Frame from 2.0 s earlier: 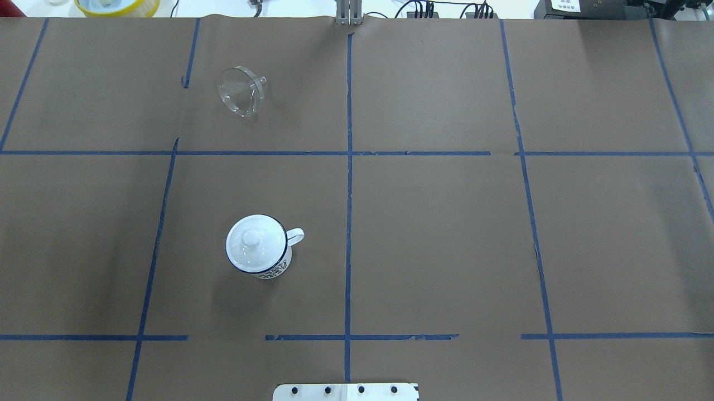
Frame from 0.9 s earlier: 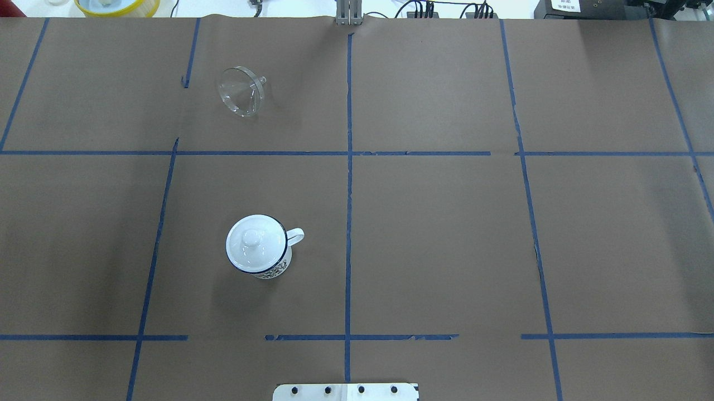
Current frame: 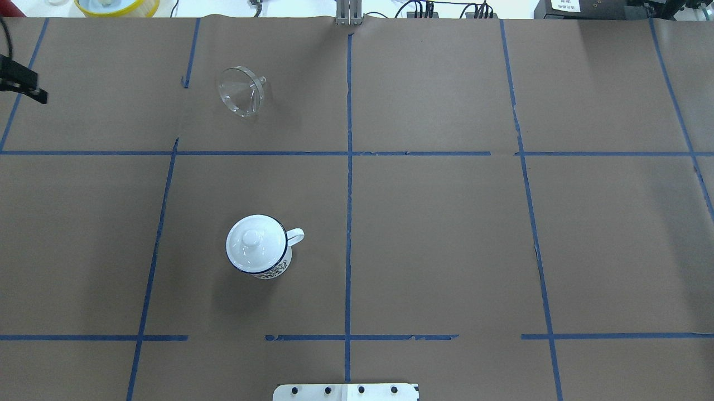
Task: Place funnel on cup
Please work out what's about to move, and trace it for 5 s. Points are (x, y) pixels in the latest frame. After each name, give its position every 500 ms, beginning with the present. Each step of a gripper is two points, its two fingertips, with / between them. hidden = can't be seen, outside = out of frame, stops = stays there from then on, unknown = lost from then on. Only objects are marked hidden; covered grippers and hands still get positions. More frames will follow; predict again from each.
white cup lid: (255, 243) (255, 243) (255, 243) (255, 243) (255, 243) (255, 243) (255, 243) (229, 215) (185, 212) (178, 220) (178, 230)
robot's left gripper: outside/(47, 101) (143, 153)/(189, 141) (205, 199)/(253, 188) (225, 227)/(269, 217) (232, 237)/(271, 228) (238, 241)/(268, 234) (245, 240)/(263, 236) (215, 211)/(234, 205) (170, 205)/(189, 199) (175, 219)/(192, 213) (166, 231)/(182, 225)

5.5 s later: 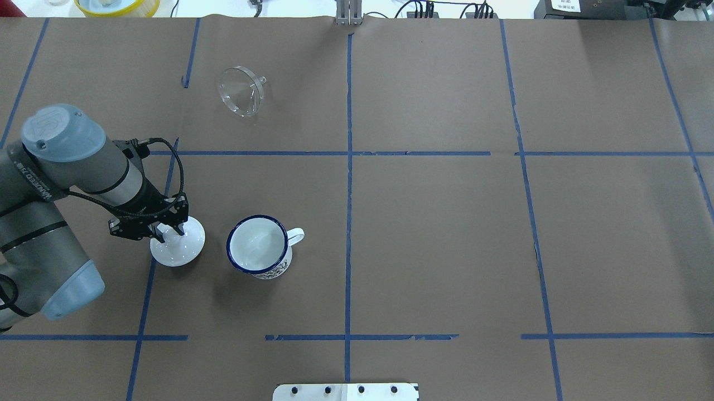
robot's left gripper: (165, 238)/(181, 232) (170, 253)/(186, 247) (156, 253)/(192, 240) (152, 203)/(195, 184) (160, 138)/(198, 112) (186, 97)/(205, 57) (208, 86)/(217, 45) (223, 93)/(231, 55) (230, 84)/(237, 49) (235, 80)/(241, 49) (240, 73)/(243, 53)

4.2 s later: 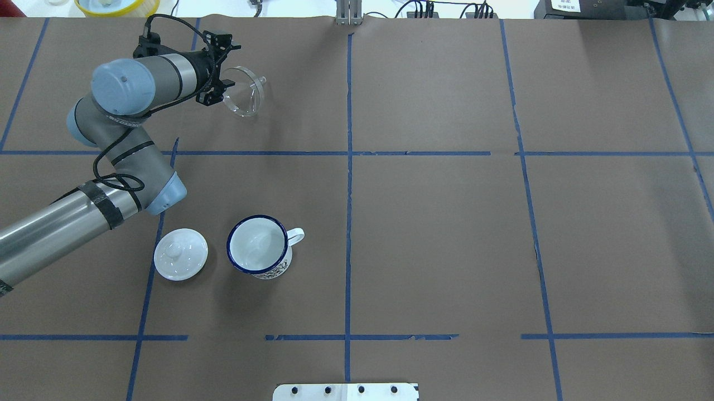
clear glass funnel: (242, 91) (242, 91) (240, 85) (245, 85) (240, 102) (236, 118) (233, 157) (236, 208) (247, 234) (251, 241) (254, 243)
robot's left gripper: (233, 81)/(238, 48) (237, 78)/(242, 50) (242, 68)/(244, 57) (245, 61)/(245, 60) (249, 36)/(249, 35) (246, 58)/(247, 57) (246, 136)/(247, 134) (255, 178)/(256, 176) (264, 212)/(265, 211) (270, 224)/(271, 223) (273, 223)/(274, 222)

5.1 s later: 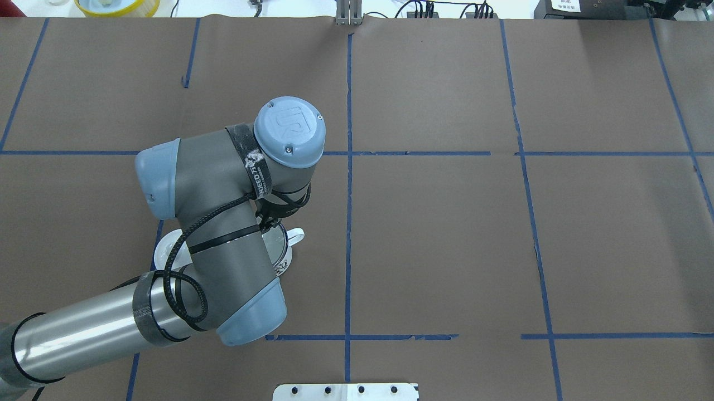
robot's left gripper: (273, 223)/(274, 222) (273, 223)/(275, 221) (267, 227)/(281, 215) (240, 208)/(282, 181) (168, 154)/(218, 140) (11, 100)/(65, 103) outside outside outside outside outside

